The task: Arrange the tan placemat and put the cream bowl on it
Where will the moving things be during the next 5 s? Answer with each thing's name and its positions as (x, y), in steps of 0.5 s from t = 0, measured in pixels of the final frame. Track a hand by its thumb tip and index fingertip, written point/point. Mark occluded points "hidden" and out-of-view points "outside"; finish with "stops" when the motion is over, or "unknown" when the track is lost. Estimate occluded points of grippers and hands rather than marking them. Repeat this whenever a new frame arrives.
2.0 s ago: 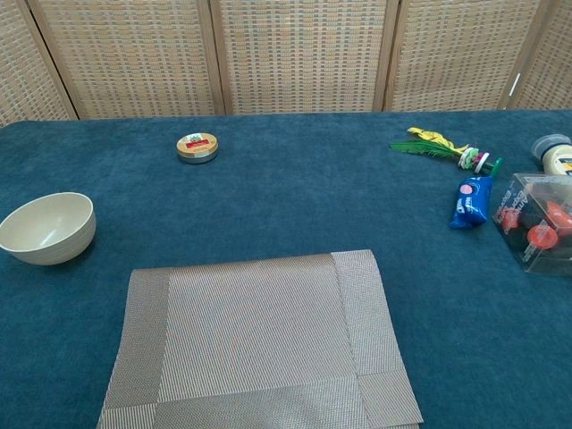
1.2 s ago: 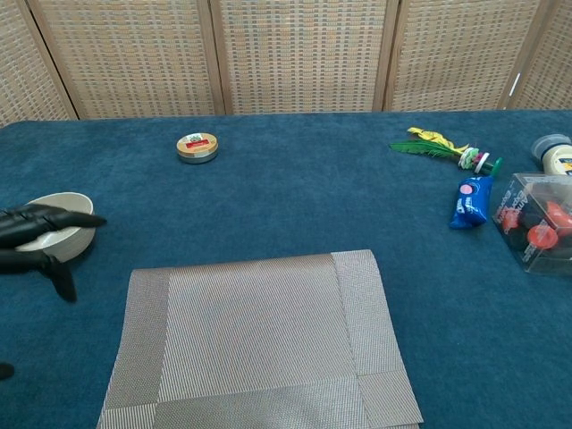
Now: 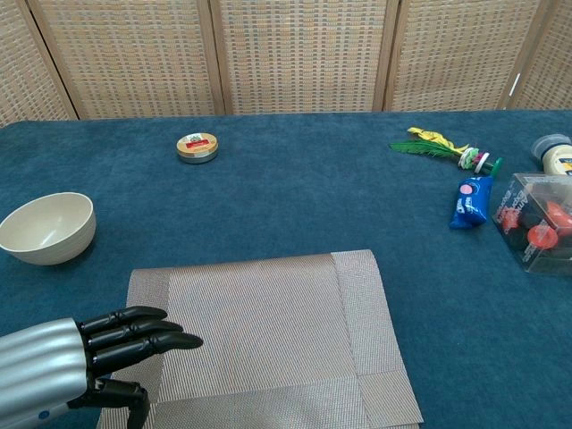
tan woven placemat: (257, 345) (257, 345) (259, 344) (261, 342) (262, 342) (262, 344) (250, 318) (234, 272) (225, 287) stops
left robot hand: (118, 427)/(132, 427) (113, 427)/(126, 427) (124, 427)/(135, 427) (128, 427)/(134, 427) (136, 401)/(139, 400) (155, 331)/(159, 328) (176, 160)/(181, 156) (121, 108)/(122, 104) (102, 149)/(104, 107) outside outside
right robot hand: outside outside outside outside outside outside outside outside outside (570, 277)/(521, 173) (534, 334)/(432, 234)

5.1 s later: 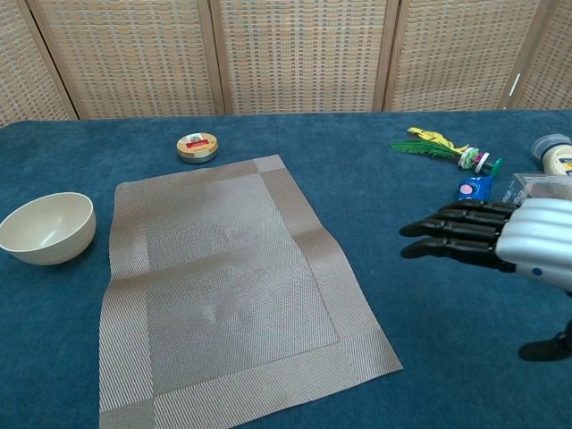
tan woven placemat: (228, 289) (228, 289) (228, 289) (226, 288) (231, 296) (268, 297) (331, 265) (324, 224) (331, 211) (325, 217) (325, 217)
right robot hand: (521, 353)/(402, 254) (440, 377)/(330, 290) (407, 375)/(305, 291) (382, 361)/(290, 289) (351, 327)/(301, 299) (357, 270)/(349, 285) (395, 179)/(387, 189) (365, 123)/(355, 130) (423, 99)/(325, 89) (462, 113)/(383, 29) (545, 156)/(474, 35)

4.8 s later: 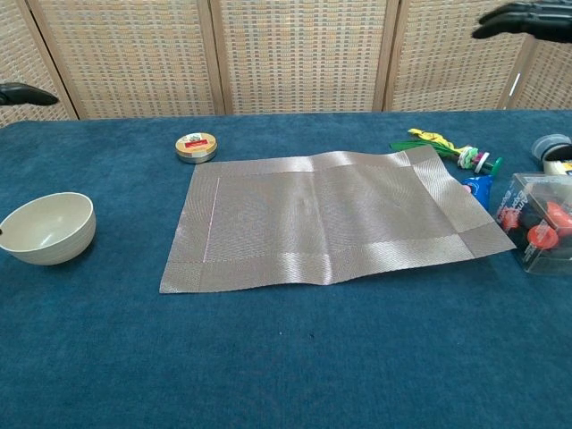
tan woven placemat: (325, 217) (325, 217) (325, 217) (325, 217) (327, 217) (329, 216) (315, 234) (306, 261) (278, 297) (270, 308) (272, 309)
left robot hand: (1, 231)/(56, 101) (88, 273)/(165, 165) (136, 286)/(206, 206) (152, 289)/(216, 217) (173, 286)/(231, 227) (193, 266)/(231, 246) (205, 244)/(215, 256) (194, 285)/(205, 306) (139, 345)/(150, 364) (119, 334)/(129, 350) (135, 310)/(145, 327)

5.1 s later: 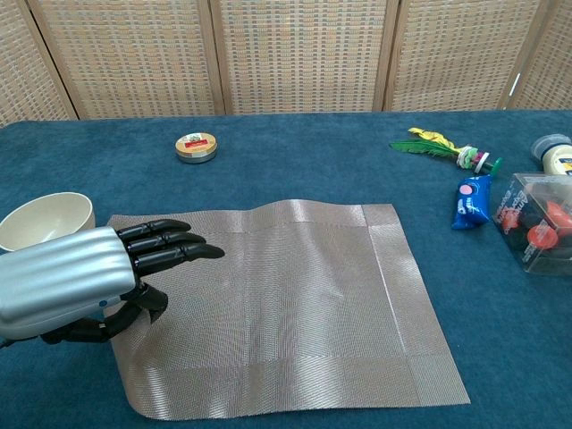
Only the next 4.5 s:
tan woven placemat: (273, 309) (271, 309) (258, 310) (249, 311) stops
cream bowl: (47, 229) (47, 229) (47, 229) (47, 229) (47, 229) (51, 222) (102, 199) (223, 216) (269, 268) (256, 273)
left robot hand: (139, 306)/(150, 323) (134, 318)/(143, 332) (66, 322)/(141, 230) (11, 240)/(30, 182) (0, 250)/(17, 217) (11, 244)/(19, 231) (56, 213)/(61, 204) (171, 227)/(177, 222) (219, 281)/(238, 259) (192, 303)/(264, 212)

